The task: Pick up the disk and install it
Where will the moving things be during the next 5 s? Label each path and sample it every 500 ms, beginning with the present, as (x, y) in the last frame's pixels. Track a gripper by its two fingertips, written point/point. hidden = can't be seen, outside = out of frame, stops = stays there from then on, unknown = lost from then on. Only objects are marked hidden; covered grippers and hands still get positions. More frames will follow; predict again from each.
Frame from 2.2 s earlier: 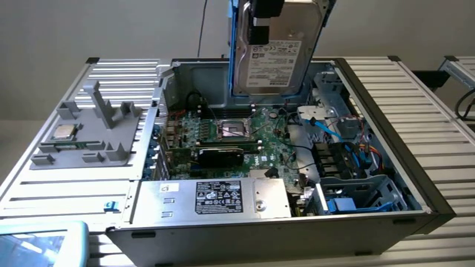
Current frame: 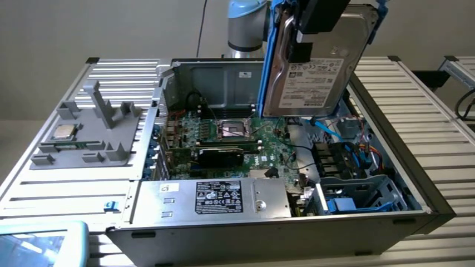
hard disk in blue caddy: (320, 59) (332, 64) (344, 70) (357, 76) (369, 82) (382, 88) (395, 94) (407, 100) (418, 105) (429, 110) (435, 110)
gripper: (291, 47)/(297, 60) (305, 52)/(312, 65) (317, 56)/(326, 70) (329, 62)/(339, 77) (343, 68)/(354, 84) (356, 74)/(369, 91) (371, 81)/(385, 99) (384, 88)/(399, 107) (395, 94)/(412, 115) (410, 97)/(429, 117) (419, 97)/(439, 117)

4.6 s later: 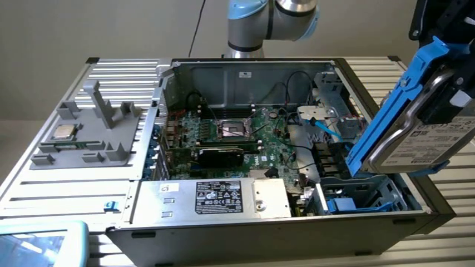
hard disk in blue caddy: (431, 111) (436, 110) (438, 110) (438, 110) (433, 114) (427, 118) (422, 121) (417, 125) (412, 129) (406, 134) (400, 138)
gripper: (413, 97)/(432, 117) (419, 97)/(439, 117) (419, 97)/(439, 117) (419, 97)/(439, 117) (418, 98)/(438, 118) (413, 105)/(431, 125) (408, 110)/(424, 131) (404, 113)/(420, 133) (401, 116)/(417, 137) (396, 122)/(411, 143) (392, 128)/(405, 148)

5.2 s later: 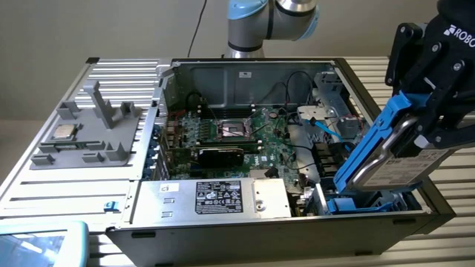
hard disk in blue caddy: (398, 139) (394, 140) (391, 141) (387, 141) (385, 142) (384, 142) stops
gripper: (390, 130)/(403, 150) (383, 132)/(396, 152) (378, 132)/(389, 151) (375, 132)/(387, 151) (373, 132)/(384, 149) (372, 133)/(384, 150) (372, 133)/(383, 151) stops

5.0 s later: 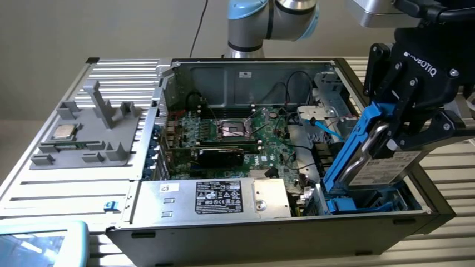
gripper: (369, 135)/(380, 153) (369, 136)/(380, 154) (368, 137)/(378, 154) (367, 136)/(377, 154) (367, 138)/(377, 155) (367, 139)/(377, 157) (366, 141)/(376, 159) (366, 142)/(375, 160) stops

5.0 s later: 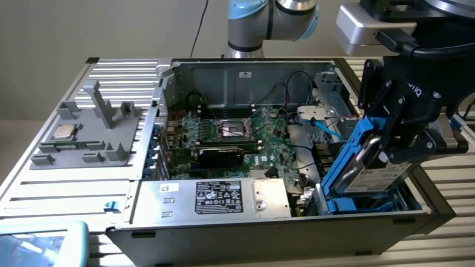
hard disk in blue caddy: (379, 154) (378, 154) (378, 154) (377, 155) (377, 155) (376, 156) (376, 156) (376, 156) (376, 156) (372, 162) (353, 191)

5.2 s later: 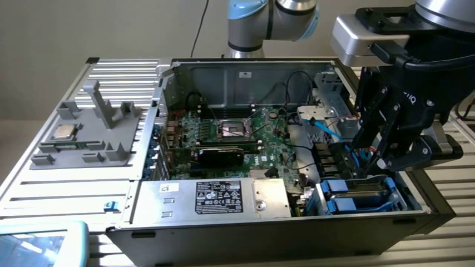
gripper: (361, 147)/(373, 170) (361, 147)/(373, 170) (364, 146)/(376, 169) (364, 146)/(376, 169) (364, 146)/(376, 169) (364, 146)/(376, 169) (364, 146)/(376, 169) (373, 145)/(385, 167) (383, 142)/(397, 164) (389, 138)/(403, 160) (391, 135)/(404, 156)

